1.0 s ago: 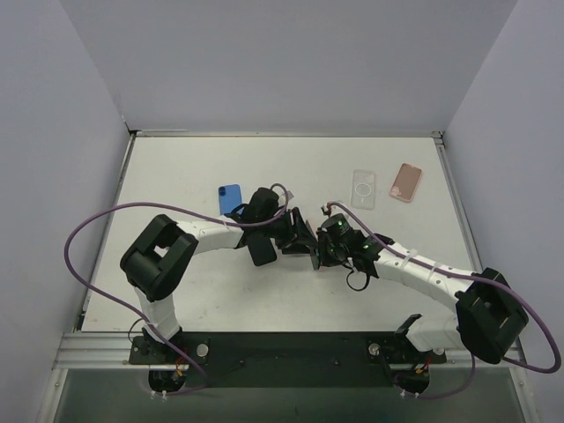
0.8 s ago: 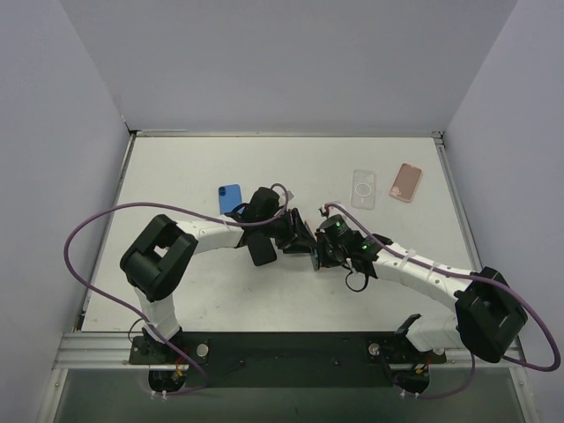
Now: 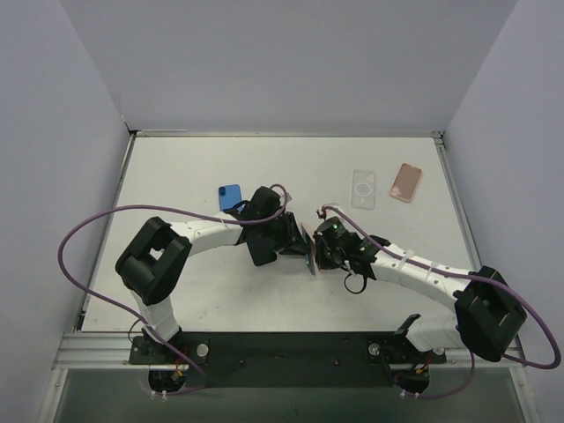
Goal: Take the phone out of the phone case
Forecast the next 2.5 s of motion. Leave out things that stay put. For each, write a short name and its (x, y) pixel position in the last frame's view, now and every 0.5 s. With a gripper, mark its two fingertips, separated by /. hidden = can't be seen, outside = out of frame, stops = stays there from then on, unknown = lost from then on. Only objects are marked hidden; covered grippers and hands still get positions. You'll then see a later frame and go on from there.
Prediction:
teal phone: (308, 250) (294, 249) (289, 224) (284, 198) stops
pink phone case: (311, 247) (315, 233) (362, 233) (385, 238) stops
robot's left gripper: (304, 254)/(309, 251) (288, 256)/(291, 255) (275, 231)/(278, 229) (277, 204)/(279, 202) (270, 204)/(284, 196) (256, 208)/(271, 202)
robot's right gripper: (317, 258)/(318, 258) (321, 245)/(322, 245) (371, 235)/(372, 235) (384, 238)/(399, 263) (399, 235)/(418, 260) (402, 243)/(424, 268)

